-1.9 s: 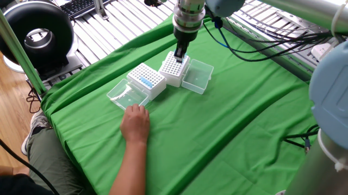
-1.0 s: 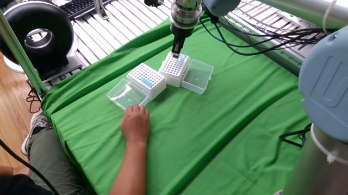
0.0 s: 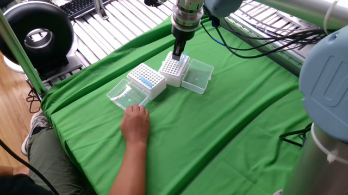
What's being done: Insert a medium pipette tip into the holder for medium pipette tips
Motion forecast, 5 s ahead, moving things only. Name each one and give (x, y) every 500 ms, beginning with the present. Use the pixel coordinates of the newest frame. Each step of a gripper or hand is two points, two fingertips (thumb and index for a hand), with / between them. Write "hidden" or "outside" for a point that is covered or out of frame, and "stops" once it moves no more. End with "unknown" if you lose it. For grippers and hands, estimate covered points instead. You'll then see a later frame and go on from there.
blue pipette tip: (179, 60) (179, 60) (179, 60) (179, 60) (179, 60) (179, 59) (179, 57) (174, 54) (160, 53) (143, 58) (132, 63)
gripper: (176, 61)/(178, 56) (177, 60)/(179, 55) (176, 61)/(178, 55) (175, 61)/(177, 56) (176, 61)/(177, 59) (178, 59)/(178, 59) (179, 55)/(179, 55) (176, 51)/(176, 51) (161, 49)/(162, 48) (141, 52)/(142, 51) (130, 58)/(130, 58)

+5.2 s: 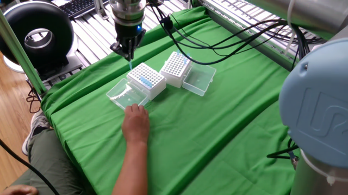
blue pipette tip: (130, 65) (133, 68) (135, 70) (137, 73) (138, 74) stops
gripper: (129, 60)/(129, 59) (131, 63)/(132, 62) (134, 65)/(134, 65) (136, 67)/(136, 67) (135, 70)/(138, 68) (136, 74)/(141, 69) (149, 70)/(154, 64) (174, 67)/(177, 61) (188, 66)/(191, 60) (188, 64)/(190, 58) (186, 63)/(188, 57)

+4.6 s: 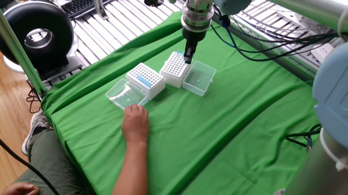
white tip box with clear lid and a row of blue tips: (136, 86) (136, 86) (136, 86) (136, 86) (131, 84) (136, 83) (142, 84) (150, 84) stops
white tip box with clear lid and a few scattered tips: (187, 74) (187, 74) (187, 74) (187, 74) (187, 74) (190, 73) (194, 72) (197, 72) stops
blue pipette tip: (138, 77) (138, 77) (138, 77) (138, 77) (133, 74) (138, 73) (146, 75) (155, 74) stops
blue pipette tip: (185, 61) hidden hidden hidden hidden (186, 60) (181, 56) (167, 53) (151, 58) (147, 63) (148, 64)
blue pipette tip: (178, 52) (178, 52) (178, 52) (178, 52) (178, 52) (178, 53) (175, 57) (177, 59) stops
human hand on the right: (125, 113)/(128, 106) (125, 113)/(128, 106) (125, 113)/(128, 106) (125, 113)/(128, 106) (125, 110)/(127, 103) (127, 108)/(129, 102) (127, 108)/(130, 102) (130, 108)/(134, 101) stops
gripper: (188, 64)/(190, 57) (185, 63)/(187, 57) (184, 65)/(186, 59) (184, 65)/(185, 62) (185, 63)/(186, 62) (186, 59)/(186, 59) (183, 52)/(184, 52) (168, 47)/(168, 47) (152, 52)/(152, 52) (146, 57)/(146, 57) (146, 59)/(147, 59)

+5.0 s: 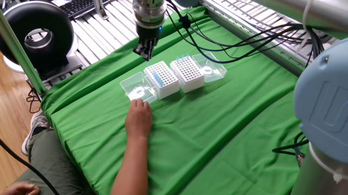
blue pipette tip: (148, 64) (151, 66) (152, 68) (152, 69) (152, 68) (154, 69) (154, 69) (153, 70) (151, 71) (151, 73) (151, 74)
human hand on the right: (130, 107)/(134, 100) (130, 107)/(134, 100) (130, 107)/(134, 100) (130, 107)/(134, 100) (130, 107)/(134, 100) (130, 107)/(134, 100) (130, 107)/(134, 100) (133, 109)/(139, 101) (136, 109)/(144, 101) (138, 110)/(146, 101) (135, 109)/(144, 101)
gripper: (147, 60)/(147, 59) (149, 61)/(149, 61) (150, 63)/(151, 63) (151, 64)/(151, 64) (151, 64)/(151, 64) (152, 63)/(153, 63) (152, 64)/(152, 63) (150, 64)/(151, 64) (150, 66)/(151, 66) (150, 72)/(155, 67) (160, 67)/(163, 62)

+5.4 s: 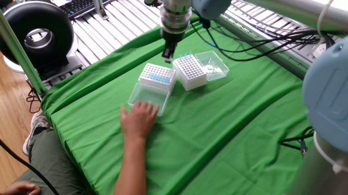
white tip box with clear lid and a row of blue tips: (153, 89) (166, 92) (170, 92) stops
blue pipette tip: (154, 77) (164, 82) stops
blue pipette tip: (152, 76) (161, 82) stops
human hand on the right: (122, 105)/(137, 101) (166, 115)/(177, 103) (188, 77)/(203, 67) (191, 71)/(202, 66) (188, 79)/(198, 71) (180, 96)/(190, 84) (172, 110)/(182, 100) (164, 124)/(173, 115) (159, 132)/(169, 124) (159, 132)/(169, 124) (158, 131)/(169, 120)
human hand on the left: (35, 186)/(40, 191) outside outside outside outside outside outside outside (21, 189)/(24, 194) (29, 188)/(34, 193) (29, 188)/(34, 193)
gripper: (168, 63)/(171, 58) (174, 61)/(176, 55) (175, 63)/(175, 56) (177, 62)/(176, 56) (178, 61)/(176, 55) (177, 61)/(176, 56) (178, 59)/(177, 58) (180, 58)/(180, 58) (181, 55)/(181, 54) (180, 49)/(180, 48) (173, 50)/(173, 49)

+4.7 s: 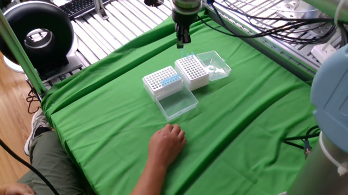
blue pipette tip: (182, 53) (171, 59) (163, 65) (160, 71) (160, 77) (160, 79) (160, 81) stops
human hand on the right: (159, 132)/(169, 124) (158, 131)/(169, 118) (158, 130)/(169, 113) stops
gripper: (179, 47)/(179, 47) (169, 52)/(169, 52) (160, 59)/(160, 59) (156, 66)/(156, 66) (157, 71)/(157, 71) (158, 74)/(158, 74) (159, 79)/(163, 72) (165, 74)/(168, 66) (175, 62)/(176, 53) (179, 62)/(181, 53) (183, 61)/(186, 52)

